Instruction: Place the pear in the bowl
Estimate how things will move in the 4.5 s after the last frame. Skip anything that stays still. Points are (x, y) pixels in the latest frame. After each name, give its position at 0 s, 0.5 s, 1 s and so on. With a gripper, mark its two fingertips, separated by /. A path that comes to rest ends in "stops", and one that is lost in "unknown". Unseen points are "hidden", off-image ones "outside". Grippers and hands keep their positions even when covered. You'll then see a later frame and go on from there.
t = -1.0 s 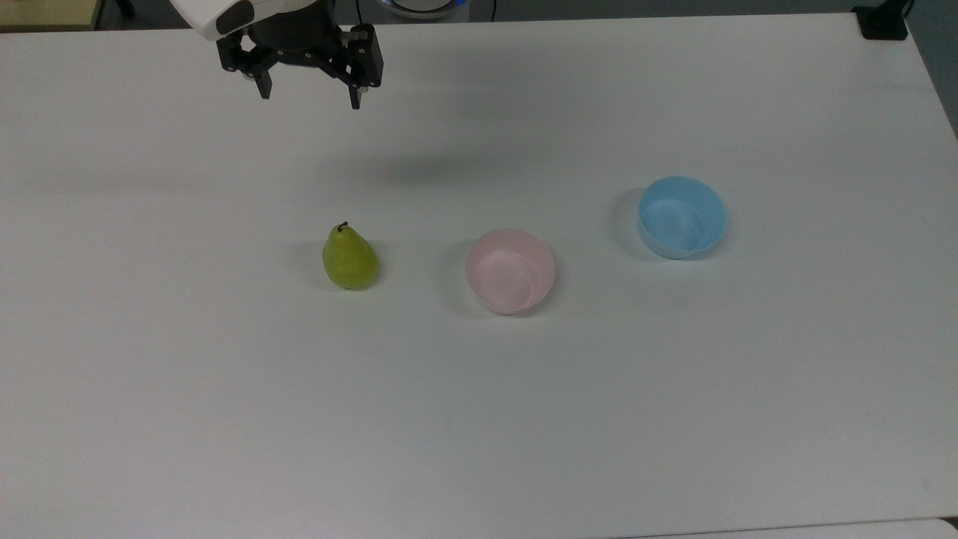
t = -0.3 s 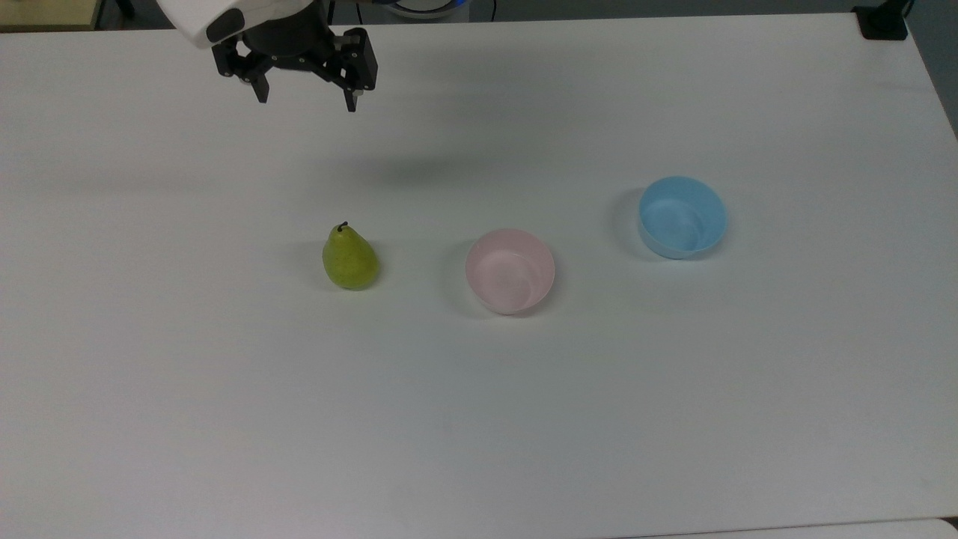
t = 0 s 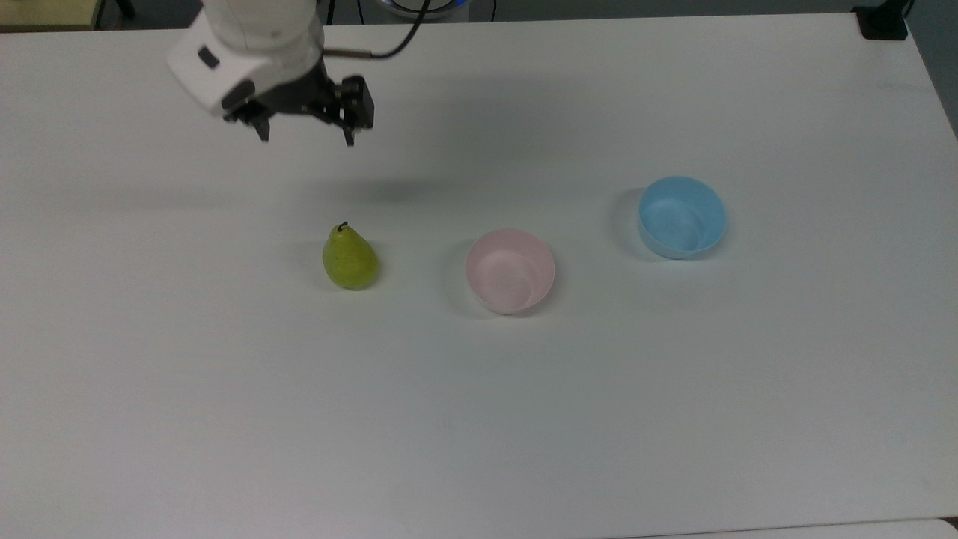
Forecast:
green pear: (350, 258) (350, 258) (350, 257) (343, 252) (367, 241) (498, 242) (523, 263) (518, 272) stops
gripper: (272, 134)/(348, 139) (301, 216)/(371, 216) (322, 261)/(384, 258) (323, 261)/(371, 259) (332, 238)/(385, 239) (470, 242)/(522, 243) (504, 266)/(553, 267) (489, 267)/(554, 270) (480, 248)/(551, 252) (349, 114)/(429, 122)

